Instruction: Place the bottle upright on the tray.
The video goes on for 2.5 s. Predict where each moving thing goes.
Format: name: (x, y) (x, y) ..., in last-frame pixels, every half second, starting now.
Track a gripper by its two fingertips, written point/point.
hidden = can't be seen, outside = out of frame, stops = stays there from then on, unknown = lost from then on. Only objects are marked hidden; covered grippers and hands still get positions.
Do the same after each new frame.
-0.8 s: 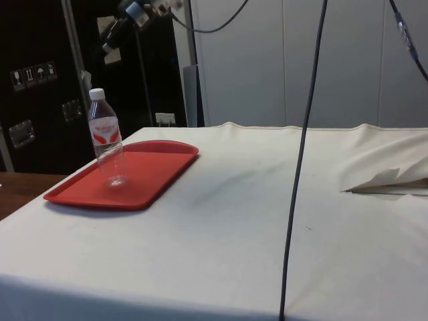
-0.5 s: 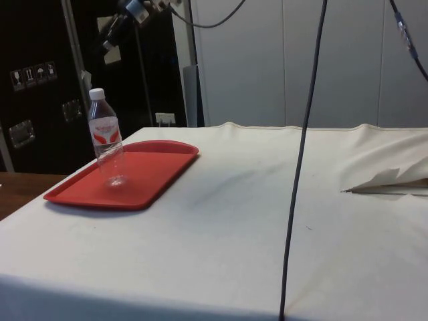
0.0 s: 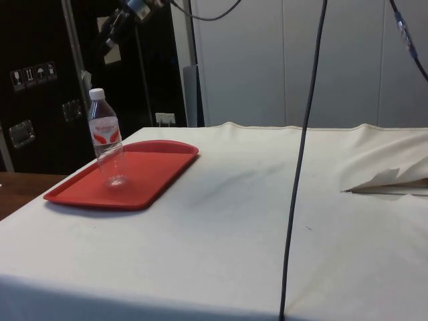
black robot gripper: (96, 44)/(103, 52) (97, 43)/(105, 52) (99, 41)/(107, 52) (101, 41)/(110, 53) (103, 42)/(114, 56) (104, 43)/(118, 58)

